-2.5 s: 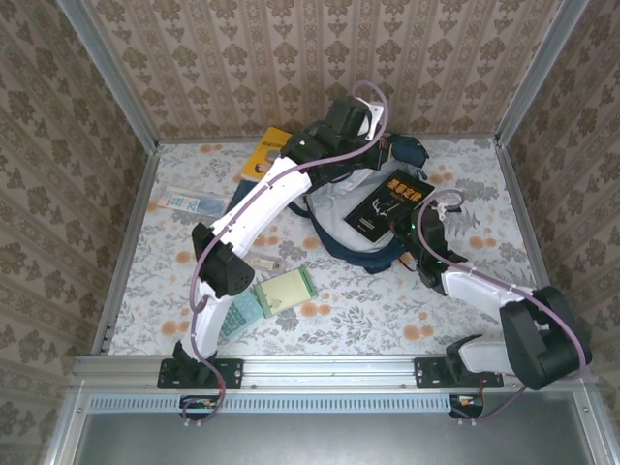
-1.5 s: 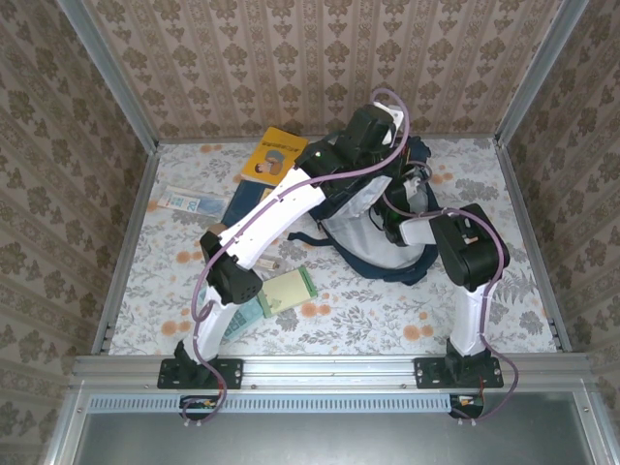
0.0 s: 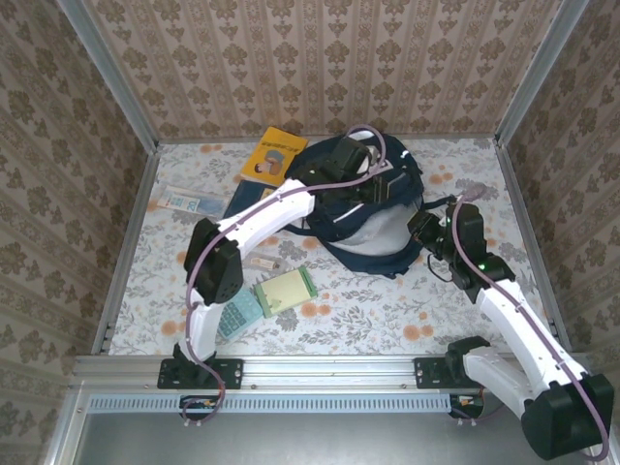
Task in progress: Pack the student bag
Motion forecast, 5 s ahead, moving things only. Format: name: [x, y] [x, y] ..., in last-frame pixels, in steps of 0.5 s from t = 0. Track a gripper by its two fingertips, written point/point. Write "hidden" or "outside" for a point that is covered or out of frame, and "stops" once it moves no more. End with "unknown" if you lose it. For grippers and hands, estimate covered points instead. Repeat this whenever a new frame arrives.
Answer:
navy backpack: [356, 202] [357, 202] [358, 202] [358, 201] [359, 201] [360, 201] [360, 201] [362, 201] [364, 201] [369, 201] [370, 201]
blue book with yellow label: [249, 207] [249, 207] [249, 207] [254, 212] [264, 220] [265, 223] [265, 223] [270, 220] [274, 217] [278, 213] [277, 203]
robot's left gripper: [372, 191]/[383, 191] [285, 182]/[309, 176] [225, 198]/[244, 187] [232, 200]/[249, 190] [246, 215]/[264, 204] [241, 224]/[258, 212] [241, 225]/[259, 214] [248, 227]/[263, 217] [257, 213]/[266, 204] [271, 216]/[280, 209] [267, 222]/[269, 221]
robot's right gripper: [412, 219]/[416, 222] [381, 212]/[385, 214] [332, 210]/[339, 212] [312, 211]/[321, 212] [297, 211]/[308, 214] [278, 220]/[288, 222] [287, 226]/[297, 229] [282, 229]/[291, 231] [289, 225]/[295, 228] [288, 225]/[295, 228] [283, 222]/[296, 226]

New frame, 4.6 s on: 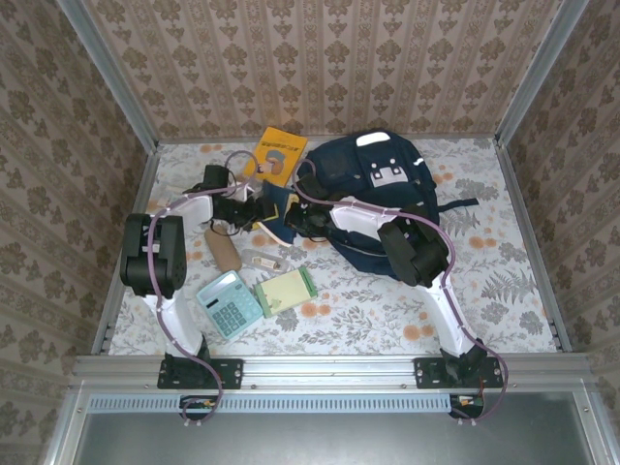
blue book with yellow label: [279, 212] [277, 195] [289, 169] [311, 163] [320, 161] [338, 162] [407, 181] [453, 219] [459, 232] [454, 234] [415, 218]
robot's left gripper: [269, 221]/[278, 215] [266, 217]/[268, 216] [287, 189]/[288, 188] [304, 183]/[305, 182] [305, 182]/[306, 181] [309, 185]/[316, 181] [340, 198]/[350, 200] [379, 224]/[390, 233] [381, 228]/[389, 239] [380, 218]/[380, 218] [365, 174]/[365, 174]
robot's right gripper: [288, 225]/[295, 228] [283, 219]/[298, 224] [305, 175]/[320, 188] [312, 164]/[321, 178] [320, 168]/[323, 177] [334, 174]/[334, 175] [422, 194]/[423, 196] [457, 234]/[458, 236] [455, 242]/[456, 244] [451, 243]/[452, 246] [420, 224]/[420, 227]

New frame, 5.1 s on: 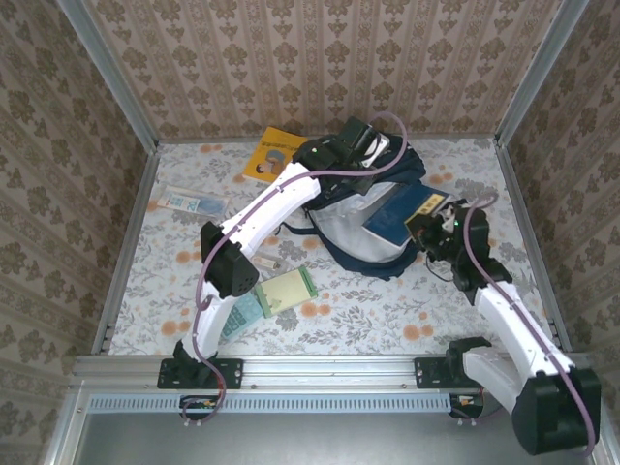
blue book with yellow label: [406, 214] [392, 195] hidden hidden hidden hidden hidden hidden hidden hidden hidden
yellow book: [274, 157] [274, 157] [274, 157] [271, 157] [271, 157] [271, 157] [271, 157] [271, 157] [271, 157] [268, 168] [264, 180]
robot's left gripper: [365, 175]/[365, 175] [368, 176]/[368, 176] [370, 177]/[370, 177] [365, 172]/[365, 172] [368, 178]/[368, 178] [368, 194]/[373, 196] [306, 165]/[323, 166] [259, 165]/[270, 162] [260, 177]/[269, 173] [250, 205]/[260, 201] [251, 185]/[261, 181]
robot's right gripper: [407, 221]/[408, 224] [384, 205]/[385, 208] [369, 182]/[370, 185] [365, 173]/[369, 187] [386, 196]/[393, 213] [423, 213]/[433, 227] [399, 206]/[411, 217] [365, 193]/[379, 202] [356, 196]/[372, 205] [347, 202]/[363, 210] [339, 207]/[356, 214]

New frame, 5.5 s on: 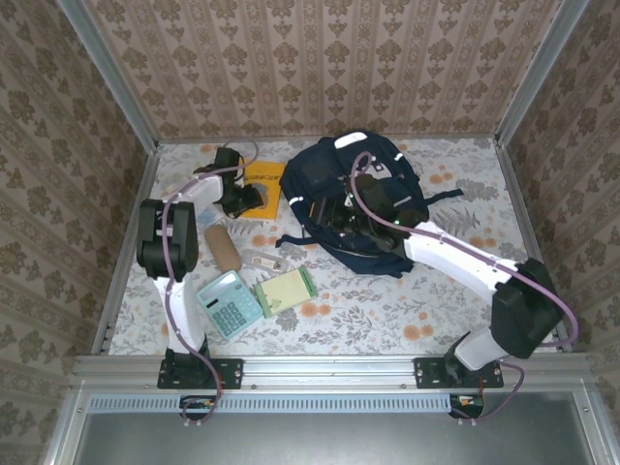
yellow book: [261, 191] [259, 197] [258, 203] [258, 207] [256, 207] [251, 204] [250, 201] [272, 192] [318, 167] [363, 179] [407, 201]
robot's left gripper: [249, 211]/[259, 207] [254, 228]/[266, 223] [228, 224]/[239, 217] [235, 225]/[245, 218] [237, 226]/[245, 222] [230, 226]/[239, 222] [235, 225]/[243, 221] [237, 220]/[251, 213] [255, 194]/[274, 189] [330, 200]/[346, 205] [372, 228]/[385, 242]
robot's right gripper: [315, 212]/[332, 218] [282, 212]/[299, 216] [269, 209]/[285, 211] [270, 209]/[285, 210] [268, 213]/[284, 215] [258, 196]/[268, 202] [252, 216]/[259, 219] [260, 210]/[264, 212] [302, 189]/[306, 191] [409, 200]/[413, 203] [451, 241]/[455, 245]

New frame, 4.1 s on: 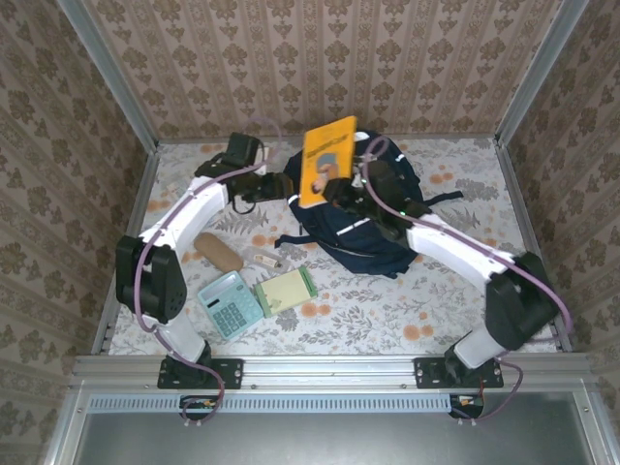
navy backpack: [356, 202] [356, 201] [355, 199] [354, 198] [352, 197] [352, 196] [352, 194] stops
yellow book: [327, 162] [372, 184] [416, 206] [460, 228] [430, 197] [425, 193] [406, 194] [379, 184] [369, 183] stops
robot's left gripper: [268, 193]/[287, 190] [345, 207]/[360, 214] [371, 228]/[384, 243] [372, 227]/[372, 227] [367, 177]/[367, 177] [360, 168]/[360, 168] stops
robot's right gripper: [323, 188]/[327, 190] [427, 211]/[430, 214] [452, 244]/[455, 248] [441, 250]/[444, 254] [416, 224]/[418, 228] [398, 218]/[400, 222] [392, 218]/[394, 222] [358, 187]/[360, 191] [345, 181]/[353, 196] [369, 193]/[378, 206] [362, 202]/[372, 214]

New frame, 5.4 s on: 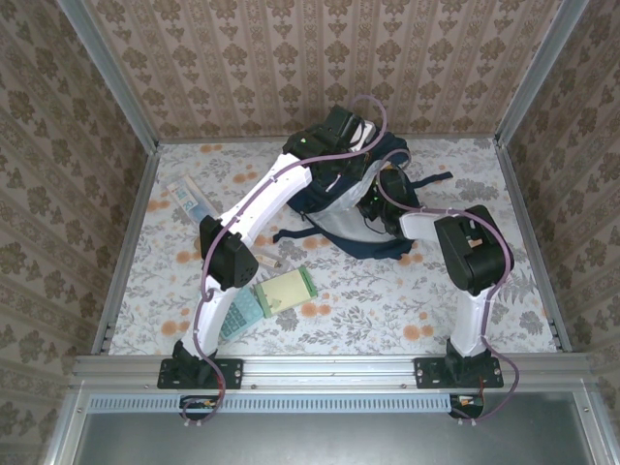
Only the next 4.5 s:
green notepad: [286, 292] [286, 292] [286, 292] [286, 292] [286, 292] [325, 283] [339, 286] [340, 288] [329, 282] [321, 280]
robot's right gripper: [347, 188]/[354, 197] [351, 189]/[361, 203] [364, 207]/[377, 217] [317, 266]/[322, 266] [280, 284]/[285, 283] [325, 270]/[330, 271] [346, 258]/[367, 262] [356, 284]/[379, 291] [336, 274]/[360, 280] [309, 257]/[333, 260]

